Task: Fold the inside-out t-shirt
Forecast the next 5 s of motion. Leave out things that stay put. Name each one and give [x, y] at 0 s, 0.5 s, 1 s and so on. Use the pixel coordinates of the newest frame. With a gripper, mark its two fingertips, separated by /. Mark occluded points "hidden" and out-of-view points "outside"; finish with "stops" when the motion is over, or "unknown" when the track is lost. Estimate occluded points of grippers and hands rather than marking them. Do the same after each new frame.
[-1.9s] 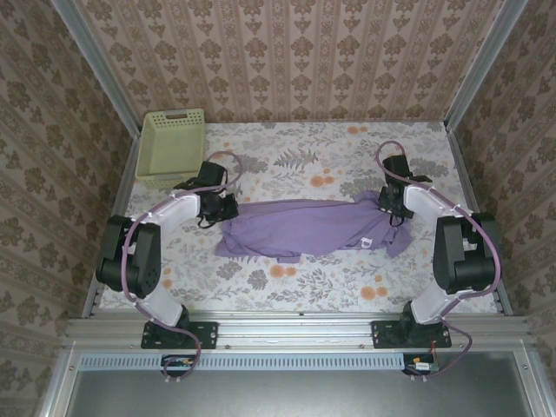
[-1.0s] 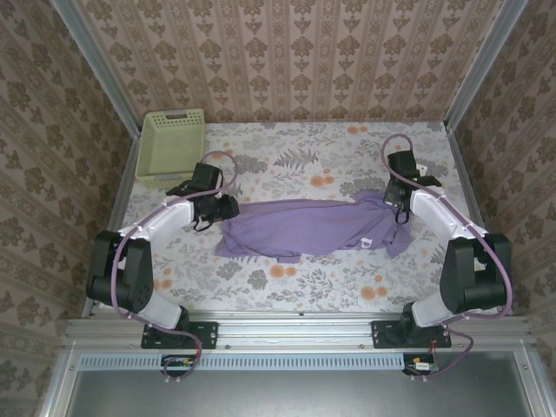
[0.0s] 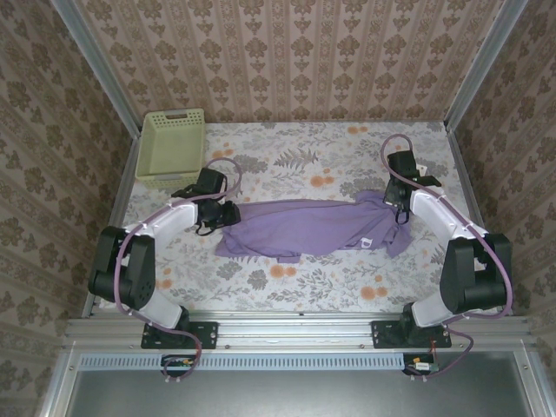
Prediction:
purple t-shirt: [313, 227] [313, 227] [313, 227] [313, 227] [314, 226] [313, 218] [329, 216] [356, 217] [326, 197] [325, 163] [324, 171]
robot's left gripper: [229, 221]/[236, 219] [229, 221]/[237, 219] [232, 216]/[239, 215] [233, 215]/[239, 214] [235, 213]/[236, 213] [220, 183]/[220, 183] [164, 142]/[165, 142] [135, 138]/[136, 138] [195, 147]/[196, 147] [156, 81]/[156, 81] [151, 97]/[151, 97]
robot's right gripper: [404, 198]/[405, 198] [404, 198]/[405, 198] [404, 198]/[405, 198] [404, 198]/[405, 198] [407, 197]/[407, 197] [427, 178]/[427, 178] [503, 134]/[504, 135] outside [482, 101]/[483, 102] [535, 42]/[536, 43] outside

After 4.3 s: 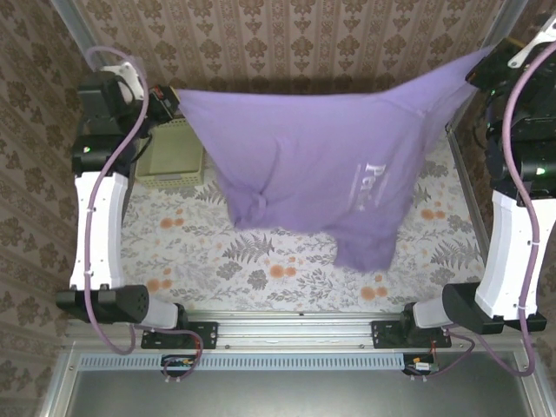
purple t-shirt: [326, 160] [325, 168] [324, 175] [321, 140] [326, 91] [323, 140] [320, 186] [323, 202] [324, 211] [324, 211] [329, 214]
robot's left gripper: [174, 94]/[174, 94] [145, 98]/[146, 98] [176, 86]/[176, 86] [183, 57]/[184, 57] [148, 1]/[149, 1] [218, 145]/[218, 145] [217, 233]/[217, 233] [209, 255]/[209, 255] [197, 228]/[210, 219] [249, 200]/[268, 195] [253, 211]/[272, 205]
robot's right gripper: [512, 44]/[513, 45] outside [528, 40]/[530, 40] [488, 15]/[489, 16] outside [433, 138]/[433, 139] [431, 238]/[432, 239] [445, 263]/[446, 264] [447, 219]/[465, 250] [355, 179]/[383, 191] [345, 192]/[371, 202]

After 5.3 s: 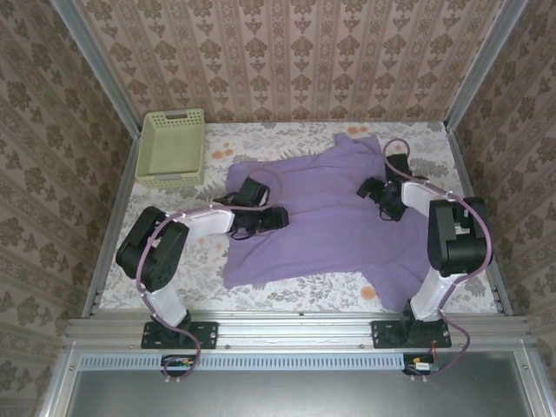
purple t-shirt: [335, 218] [336, 219] [336, 219] [336, 219] [336, 219] [336, 218] [336, 218] [336, 222] [336, 231] [338, 243] [339, 243]
robot's left gripper: [264, 225]/[284, 221] [232, 157]/[252, 151] [226, 168]/[242, 166] [234, 168]/[240, 167] [240, 170]/[240, 170] [236, 160]/[236, 160] [228, 162]/[238, 160] [235, 166]/[236, 166] [232, 192]/[233, 191] [235, 228]/[247, 225] [246, 229]/[259, 230]
robot's right gripper: [363, 195]/[386, 211] [368, 191]/[392, 208] [365, 167]/[391, 178] [346, 140]/[370, 140] [346, 148]/[360, 146] [355, 149]/[355, 148] [355, 145]/[355, 145] [358, 151]/[358, 151] [379, 202]/[380, 202] [379, 218]/[396, 225] [376, 210]/[394, 215]

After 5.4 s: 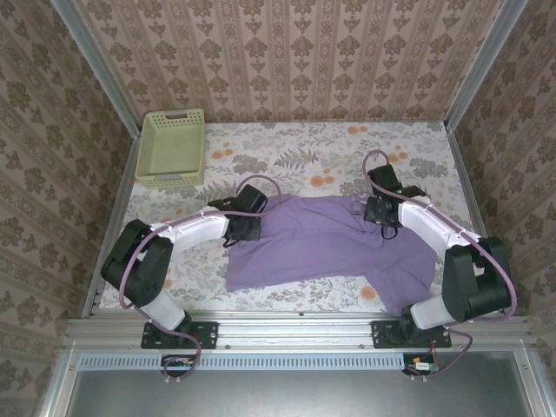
purple t-shirt: [339, 243] [340, 243] [338, 235] [331, 220] [333, 233] [334, 235] [334, 235] [334, 235] [334, 234] [333, 226] [330, 216]
robot's left gripper: [246, 231]/[248, 231] [242, 223]/[242, 223] [228, 183]/[228, 183] [226, 143]/[226, 142] [229, 204]/[229, 203] [231, 208]/[231, 207] [232, 206]/[232, 206] [232, 204]/[232, 204] [231, 204]/[231, 203] [222, 169]/[222, 169] [219, 160]/[219, 160]
robot's right gripper: [373, 214]/[388, 217] [382, 204]/[383, 205] [389, 165]/[390, 166] [390, 124]/[391, 124] [359, 221]/[370, 221] [368, 177]/[384, 181] [352, 174]/[366, 176] [355, 183]/[368, 184] [364, 185]/[366, 185] [394, 114]/[395, 114] [397, 92]/[397, 92]

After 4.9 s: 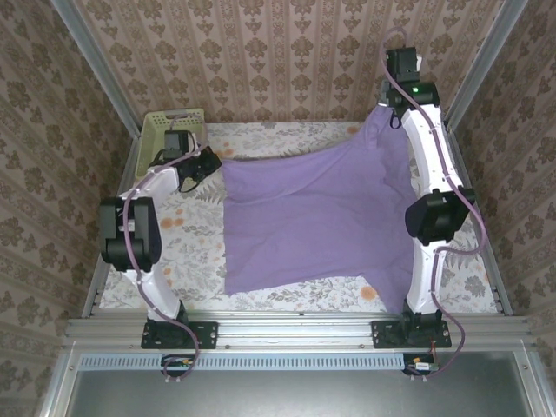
purple t-shirt: [330, 217] [328, 213] [322, 204] [322, 204] [322, 212] [323, 219] [323, 224] [324, 220] [327, 211] [329, 202] [330, 196]
robot's left gripper: [219, 163]/[220, 163] [220, 148]/[220, 148] [215, 131]/[215, 130] [217, 143]/[217, 143] [212, 171]/[213, 171] [212, 213]/[212, 213] [215, 192]/[227, 187] [227, 201]/[239, 195] [235, 178]/[246, 172] [225, 161]/[240, 152] [227, 187]/[246, 180]
robot's right gripper: [399, 93]/[399, 93] [397, 98]/[398, 98] [400, 94]/[401, 94] [396, 111]/[397, 111] [406, 166]/[407, 167] [406, 203]/[407, 204] [389, 184]/[405, 189] [374, 203]/[388, 210] [386, 182]/[398, 192] [393, 166]/[406, 176] [378, 188]/[395, 198]

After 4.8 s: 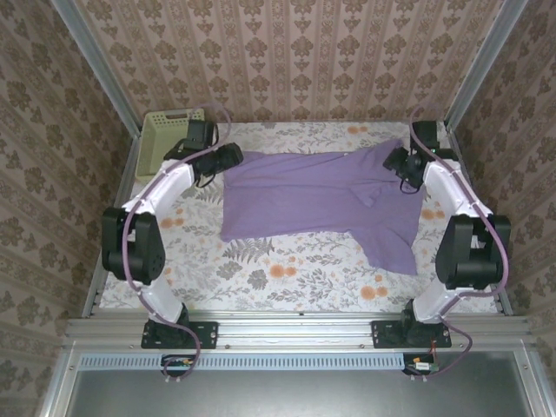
purple t-shirt: [331, 196] [329, 195] [328, 191] [326, 189] [326, 189] [323, 191] [319, 193] stops
robot's left gripper: [219, 165]/[237, 157] [233, 205]/[251, 199] [223, 194]/[238, 186] [216, 201]/[234, 194] [213, 232]/[228, 226] [220, 227]/[222, 227] [206, 223]/[207, 223] [205, 225]/[205, 225] [205, 225]/[206, 225] [205, 224]/[205, 224] [213, 236]/[213, 236]
robot's right gripper: [391, 165]/[407, 176] [375, 203]/[392, 213] [374, 192]/[390, 203] [371, 198]/[390, 207] [366, 229]/[387, 235] [372, 237]/[394, 243] [375, 255]/[396, 261] [378, 268]/[395, 273] [380, 270]/[386, 272] [385, 272]/[386, 272] [404, 249]/[405, 249]

